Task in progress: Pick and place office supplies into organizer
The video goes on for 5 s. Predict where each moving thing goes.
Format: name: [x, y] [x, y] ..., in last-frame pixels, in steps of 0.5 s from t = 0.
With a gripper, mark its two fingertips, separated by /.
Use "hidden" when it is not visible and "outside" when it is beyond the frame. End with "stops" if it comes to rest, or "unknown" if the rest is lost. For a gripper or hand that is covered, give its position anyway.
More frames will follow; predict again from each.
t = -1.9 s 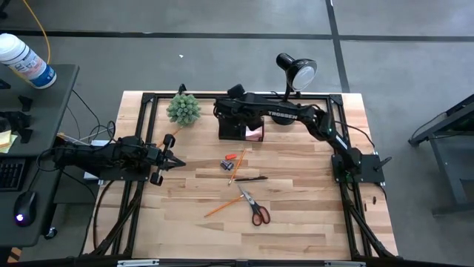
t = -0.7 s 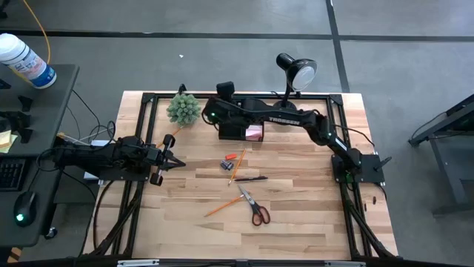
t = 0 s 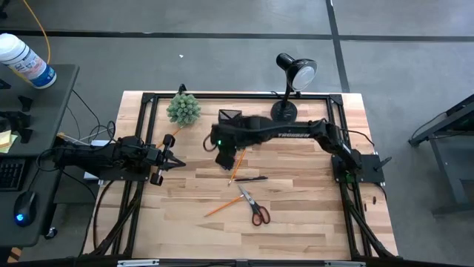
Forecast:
robot's left gripper: [185, 165]/[185, 165] [186, 165]/[186, 165] [186, 165]/[186, 165] [188, 157]/[188, 157] [192, 154]/[192, 154] [200, 153]/[200, 153] [202, 164]/[202, 164] stops
robot's right gripper: [225, 147]/[228, 141] [235, 178]/[238, 172] [275, 176]/[276, 170] [289, 176]/[291, 172] [280, 176]/[281, 171] [264, 168]/[264, 163] [263, 167]/[263, 163] [264, 182]/[263, 178] [261, 178]/[260, 171] stops

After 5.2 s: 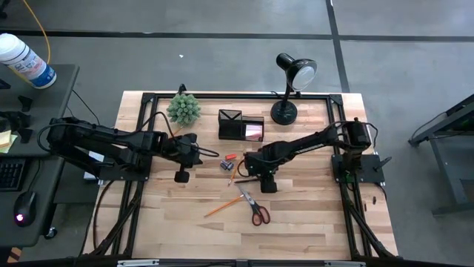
black pen: [251, 180] [251, 179] [250, 178] [250, 178] [249, 171] hidden hidden [221, 111] [224, 113] [227, 115] [230, 116]
robot's right gripper: [262, 180]/[262, 174] [262, 182]/[262, 177] [261, 181]/[261, 179] [263, 180]/[263, 178] [261, 173]/[261, 171] [257, 145]/[257, 143] [242, 115]/[243, 113] [231, 115]/[232, 114] [233, 118]/[235, 115] [230, 109]/[231, 106] [245, 136]/[245, 133]

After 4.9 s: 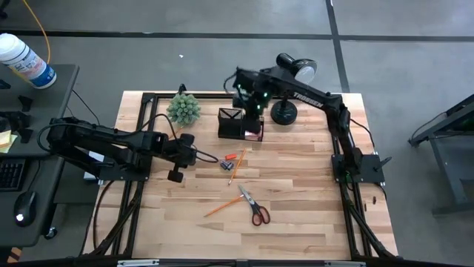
robot's left gripper: [195, 162]/[195, 163] [195, 163]/[195, 163] [184, 156]/[184, 156] [177, 149]/[177, 149] [170, 147]/[170, 148] [168, 141]/[171, 147] [167, 134]/[170, 138] [165, 132]/[168, 136] [163, 137]/[166, 141] [160, 139]/[163, 142] [158, 137]/[162, 140]
robot's right gripper: [244, 127]/[245, 124] [246, 169]/[246, 165] [253, 195]/[254, 191] [257, 193]/[257, 189] [245, 189]/[246, 185] [241, 189]/[242, 186] [240, 186]/[241, 183] [238, 181]/[240, 177] [235, 175]/[236, 172] stops

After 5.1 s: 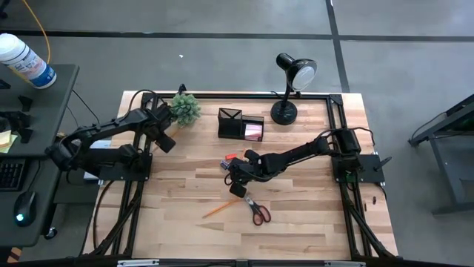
orange pencil: [167, 139] [167, 139] [167, 139] [167, 139] [167, 139] [167, 139] [168, 141] [172, 139] [184, 130] [198, 119] [212, 108]
robot's left gripper: [159, 138]/[162, 141] [161, 139]/[164, 141] [161, 139]/[165, 142] [162, 139]/[166, 143] [164, 141]/[167, 145] [164, 142]/[167, 145] [166, 144]/[166, 144] [172, 148]/[172, 148] [182, 153]/[182, 153] [202, 129]/[202, 129] [212, 113]/[212, 113]
robot's right gripper: [234, 176]/[235, 172] [234, 177]/[235, 173] [233, 177]/[234, 173] [232, 177]/[234, 173] [232, 177]/[234, 173] [232, 177]/[234, 173] [232, 177]/[234, 173] [232, 176]/[234, 172] [236, 177]/[237, 173] [243, 167]/[245, 164] [242, 165]/[244, 162]

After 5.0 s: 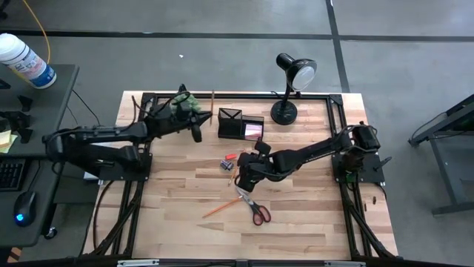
orange pencil: [212, 108] [224, 107] [233, 109] [235, 109] [233, 108] hidden [237, 114] stops
robot's left gripper: [212, 113]/[212, 113] [224, 108]/[224, 108] [236, 106]/[236, 106] [234, 107]/[234, 107] [232, 109]/[232, 110] [231, 107]/[232, 109] [234, 104]/[236, 106] [243, 131]/[243, 133] [233, 152]/[233, 154] [215, 177]/[216, 179] [210, 188]/[210, 190]
robot's right gripper: [242, 165]/[244, 162] [239, 166]/[241, 162] [235, 162]/[237, 159] [236, 162]/[237, 158] [236, 162]/[237, 158] [236, 162]/[237, 158] [242, 162]/[244, 158] [252, 152]/[254, 149] [256, 156]/[258, 152] [251, 170]/[253, 167] [252, 178]/[253, 174]

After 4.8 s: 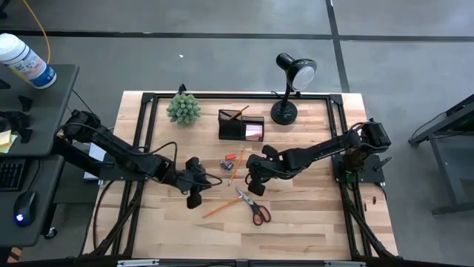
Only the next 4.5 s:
robot's left gripper: [211, 185]/[211, 188] [214, 193]/[214, 195] [230, 197]/[230, 200] [237, 192]/[238, 195] [234, 195]/[235, 200] [234, 193]/[235, 199] [233, 197]/[235, 202] [234, 197]/[237, 202] [233, 196]/[235, 201] [234, 197]/[234, 198]
robot's right gripper: [250, 173]/[251, 169] [260, 187]/[262, 184] [282, 174]/[283, 170] [287, 171]/[288, 168] [283, 167]/[283, 163] [283, 164]/[283, 161] stops

